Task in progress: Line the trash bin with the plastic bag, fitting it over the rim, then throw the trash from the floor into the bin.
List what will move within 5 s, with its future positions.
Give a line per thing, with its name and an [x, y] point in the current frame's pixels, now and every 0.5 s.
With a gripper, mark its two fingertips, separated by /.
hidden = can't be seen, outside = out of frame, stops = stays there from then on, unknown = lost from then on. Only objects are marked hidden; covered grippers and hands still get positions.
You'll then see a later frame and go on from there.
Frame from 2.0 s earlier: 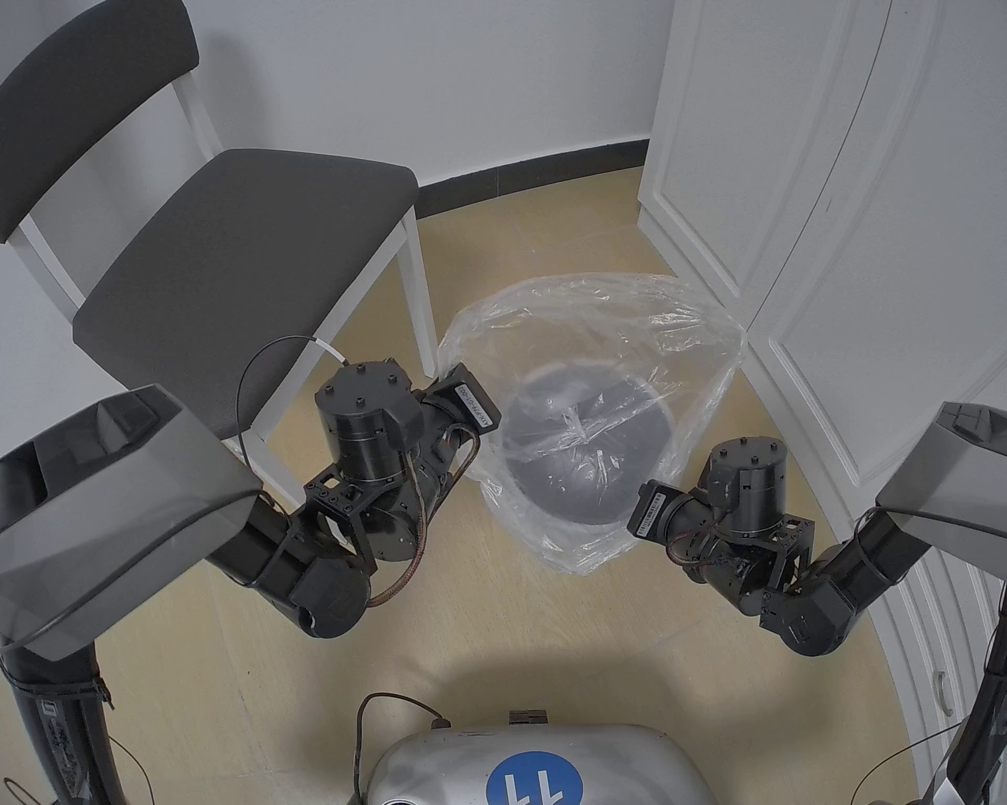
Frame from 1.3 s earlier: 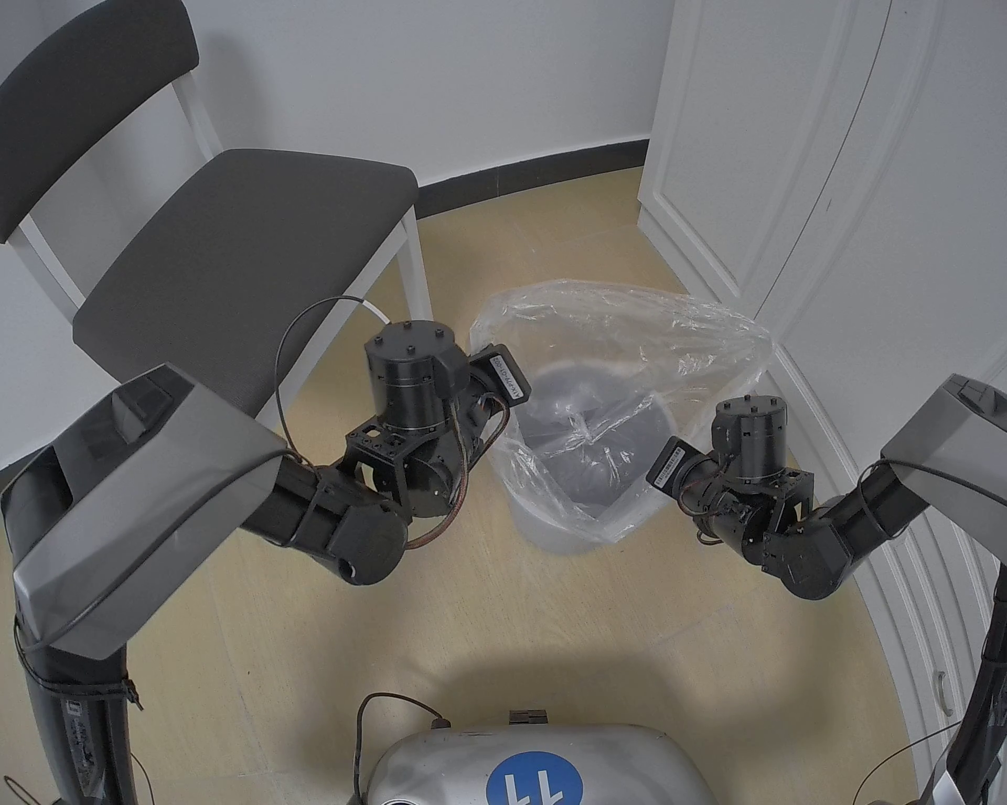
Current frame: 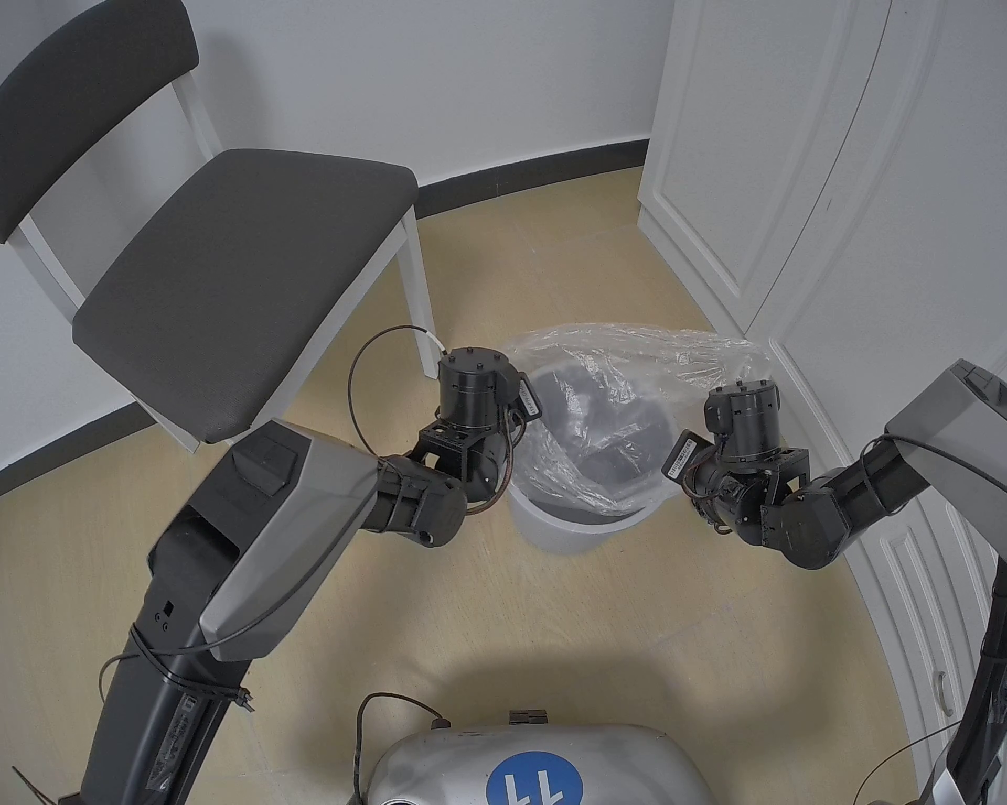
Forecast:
clear plastic bag: [618, 410] [609, 436] [604, 437] [599, 443] [596, 450] [592, 456] [589, 461] [586, 465] [592, 480] stops
robot's left gripper: [497, 385]/[500, 384] [453, 434]/[457, 432] [436, 445]/[440, 444] [447, 470]/[452, 469] [446, 447]/[450, 445] [400, 438]/[404, 436] [426, 458]/[430, 457] [419, 458]/[423, 457] [430, 473]/[435, 472] stops
robot's right gripper: [692, 458]/[695, 459] [703, 496]/[707, 498] [723, 497]/[727, 498] [721, 516]/[725, 516] [691, 517]/[695, 517] [692, 521]/[696, 521] [695, 518]/[699, 519] [693, 529]/[697, 530] [656, 537]/[721, 541] [697, 517]/[767, 510] [745, 477]/[815, 464]

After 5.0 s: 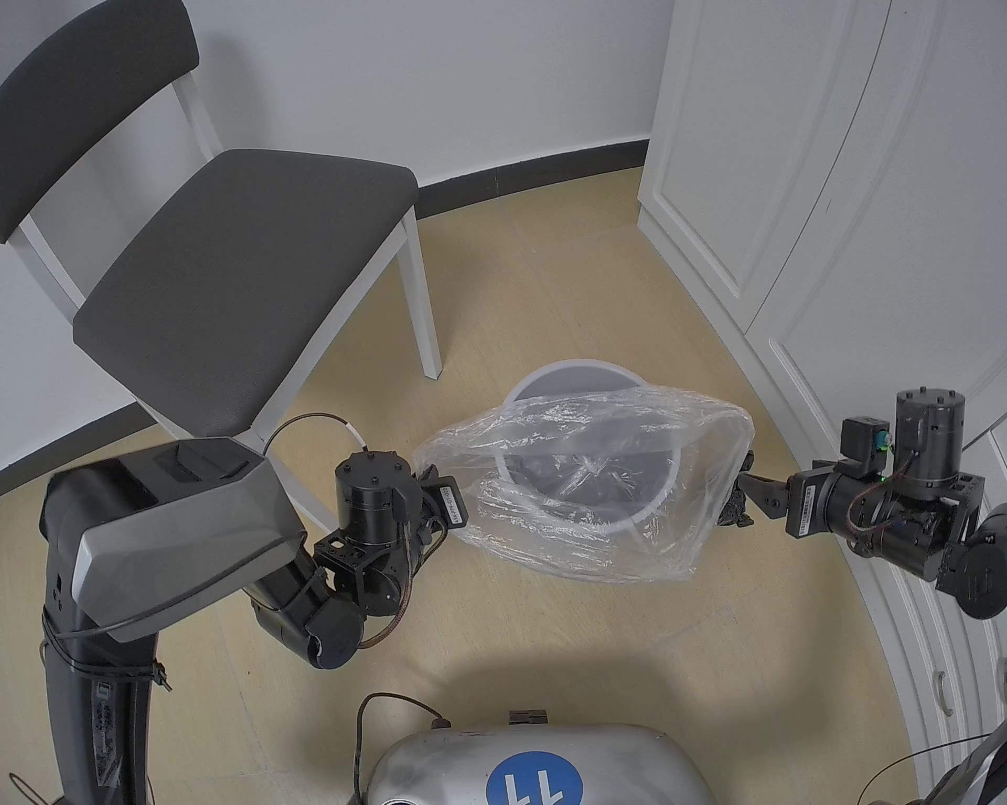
clear plastic bag: [593, 483] [590, 484] [587, 484] [585, 484] [573, 476] [564, 476] [562, 476] [562, 478] [562, 481] stops
robot's left gripper: [428, 474]/[433, 473] [385, 479]/[457, 466] [366, 474]/[441, 463] [365, 474]/[440, 463] [363, 468]/[439, 456] [367, 453]/[446, 440] [374, 455]/[454, 442] stops
robot's right gripper: [745, 477]/[815, 464] [718, 442]/[781, 379] [691, 451]/[743, 386] [693, 438]/[738, 388] [674, 414]/[677, 411] [611, 393]/[615, 391] [586, 411]/[590, 410] [580, 427]/[583, 427] [572, 451]/[575, 452] [567, 470]/[570, 470] [575, 457]/[578, 457]

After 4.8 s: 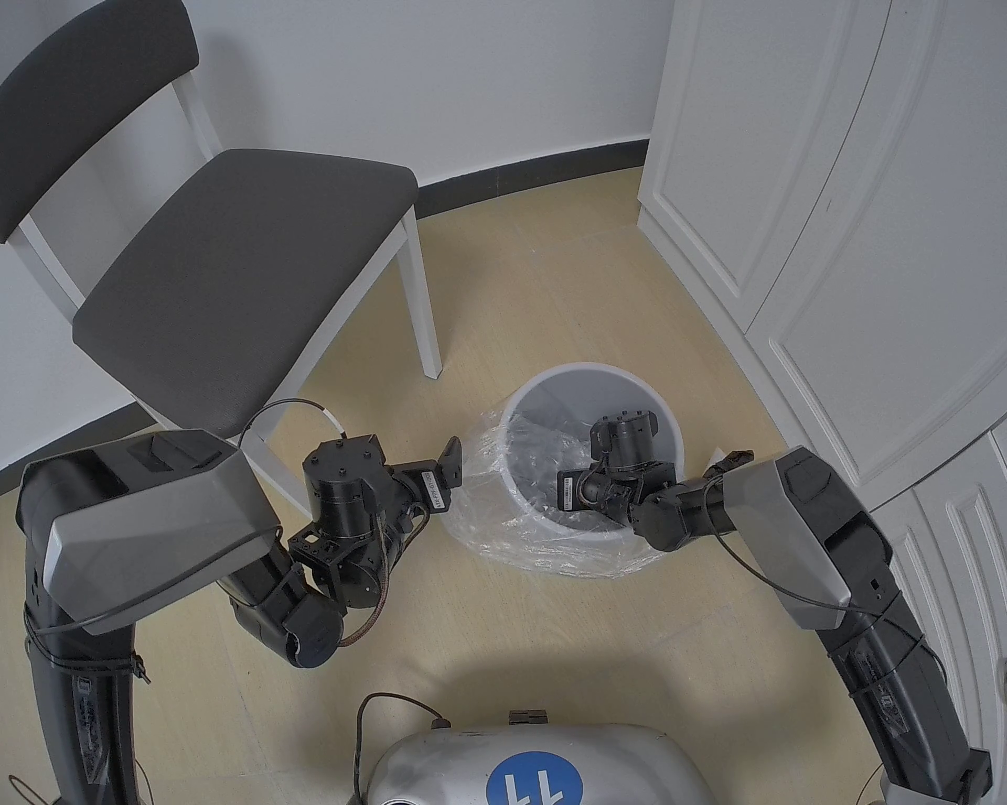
clear plastic bag: [562, 495] [568, 478] [575, 466] [579, 457] stops
robot's left gripper: [375, 457]/[453, 445] [375, 459]/[453, 447] [375, 459]/[453, 447] [376, 461]/[454, 449] [377, 459]/[455, 448] [380, 465]/[457, 456] [381, 468]/[458, 458] [384, 473]/[461, 464] [397, 463]/[476, 460] [425, 424]/[507, 424] [424, 429]/[504, 429]
robot's right gripper: [572, 477]/[575, 477] [592, 443]/[596, 442] [618, 401]/[622, 401] [653, 373]/[657, 373] [673, 355]/[676, 355] [657, 353]/[660, 354] [639, 333]/[648, 336] [617, 352]/[677, 366] [652, 372]/[716, 387] [693, 384]/[757, 392] [673, 395]/[737, 403]

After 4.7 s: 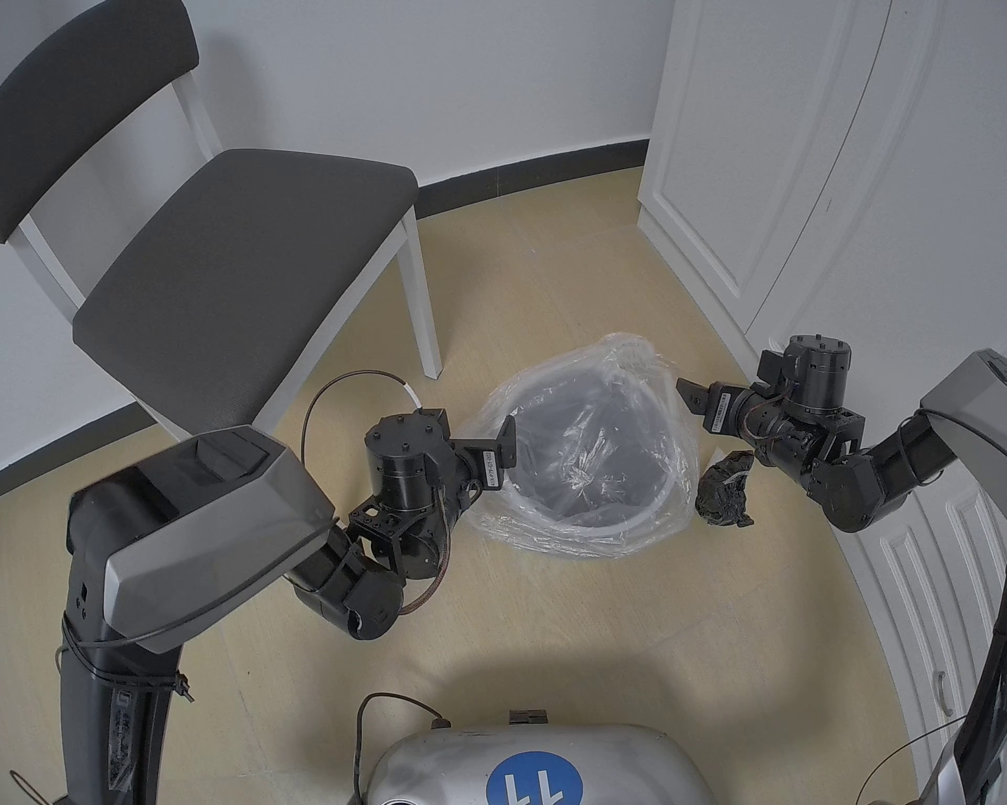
robot's left gripper: [426, 424]/[508, 424] [414, 431]/[493, 430] [390, 426]/[465, 420] [389, 423]/[463, 414] [399, 424]/[476, 416] [446, 433]/[527, 440] [461, 408]/[538, 415] [426, 385]/[500, 384] [426, 367]/[499, 363] [425, 381]/[494, 375] [408, 375]/[477, 368]
robot's right gripper: [683, 383]/[747, 392] [672, 400]/[735, 408] [666, 407]/[727, 416] [692, 411]/[751, 420] [698, 408]/[755, 418] [695, 399]/[752, 411] [695, 399]/[753, 410] [692, 402]/[750, 413] [689, 394]/[745, 407] [679, 403]/[731, 420] [682, 411]/[735, 426]

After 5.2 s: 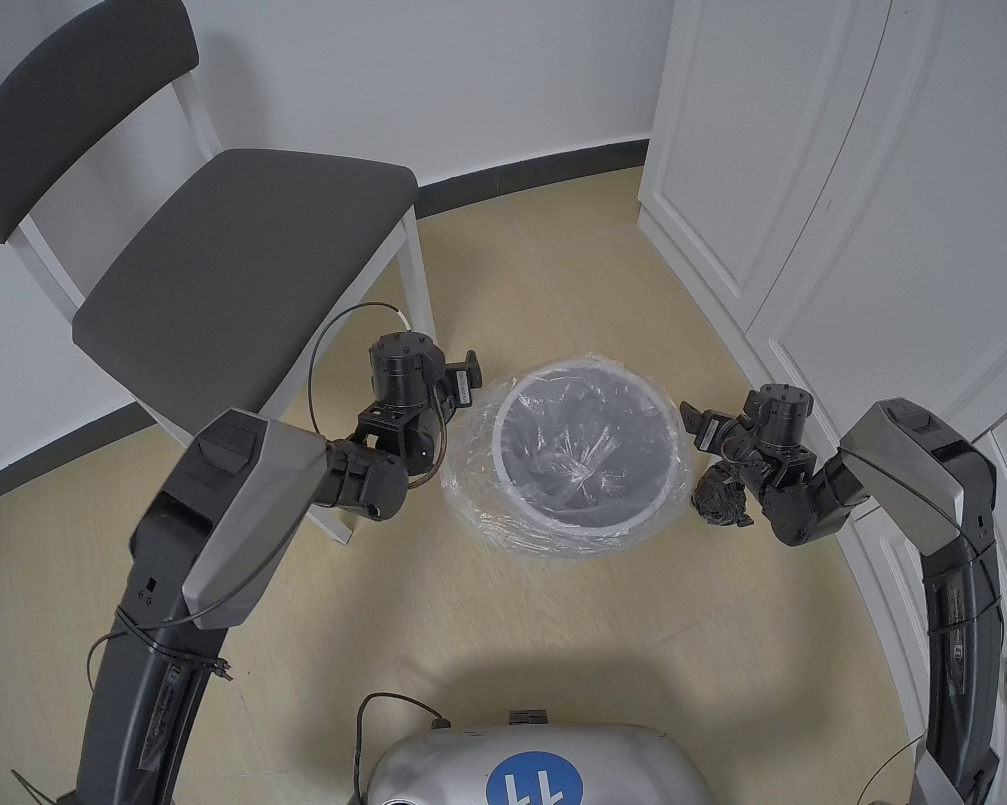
crumpled black trash: [724, 491] [724, 491] [724, 491] [724, 491] [722, 495] [718, 513] [716, 527] [717, 539] stops
white paper scrap: hidden hidden [719, 467] hidden [719, 467] [722, 475] [725, 483] [728, 491] [728, 492] hidden hidden
robot's left gripper: [398, 367]/[469, 360] [363, 427]/[439, 422] [362, 454]/[440, 443] [383, 479]/[459, 471] [402, 505]/[473, 496] [410, 511]/[477, 502] [401, 498]/[466, 485] [392, 507]/[462, 500] [398, 470]/[474, 461] [430, 480]/[510, 475] [428, 497]/[507, 495]
robot's right gripper: [686, 406]/[741, 420] [704, 411]/[761, 420] [717, 415]/[775, 422] [703, 445]/[761, 449] [684, 477]/[739, 478] [676, 495]/[729, 496] [678, 472]/[730, 482] [698, 474]/[754, 478] [696, 445]/[756, 449] [676, 461]/[738, 460] [681, 480]/[743, 474]

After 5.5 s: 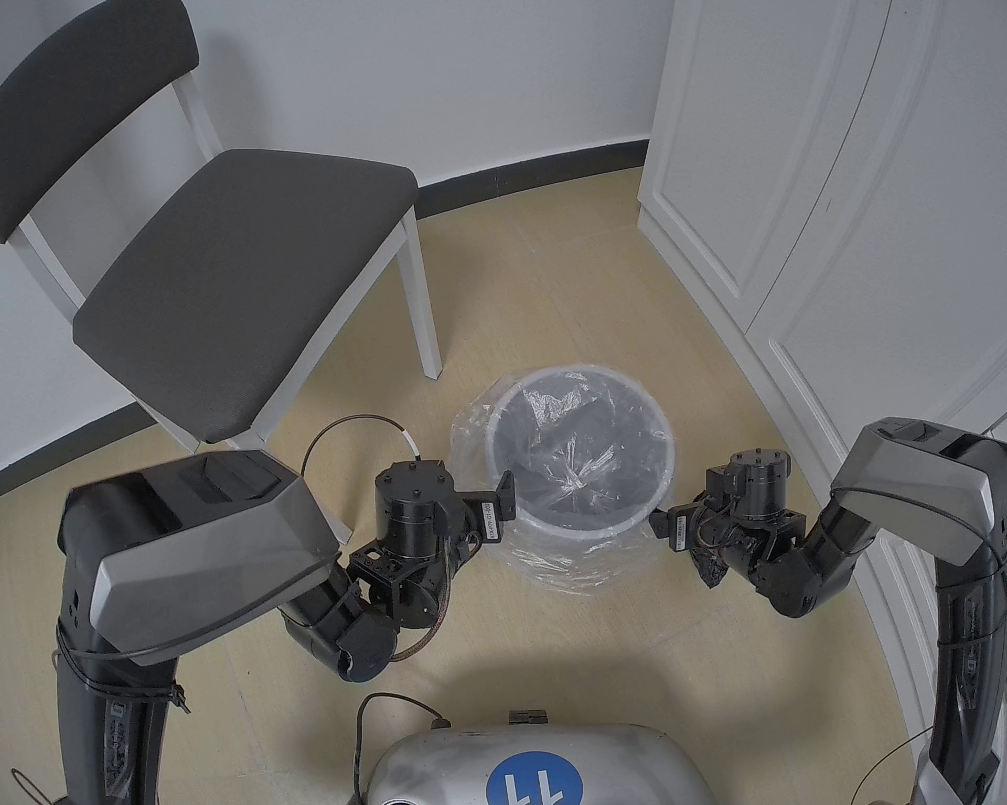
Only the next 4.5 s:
clear plastic bag: [563, 475] [557, 474] [551, 474] [546, 473] [546, 474] [546, 475] [546, 473] [546, 473] [542, 476] [526, 476]
round gray trash bin: [579, 461] [572, 461] [566, 461] [560, 461] [560, 461] [560, 461] [560, 461] [560, 461] [555, 463] [536, 463]
robot's right gripper: [651, 508]/[714, 495] [589, 567]/[656, 543] [656, 560]/[717, 523] [680, 500]/[737, 489] [632, 508]/[686, 506] [626, 534]/[680, 529] [657, 490]/[714, 484] [664, 428]/[722, 429] [642, 456]/[700, 453] [612, 504]/[673, 487]

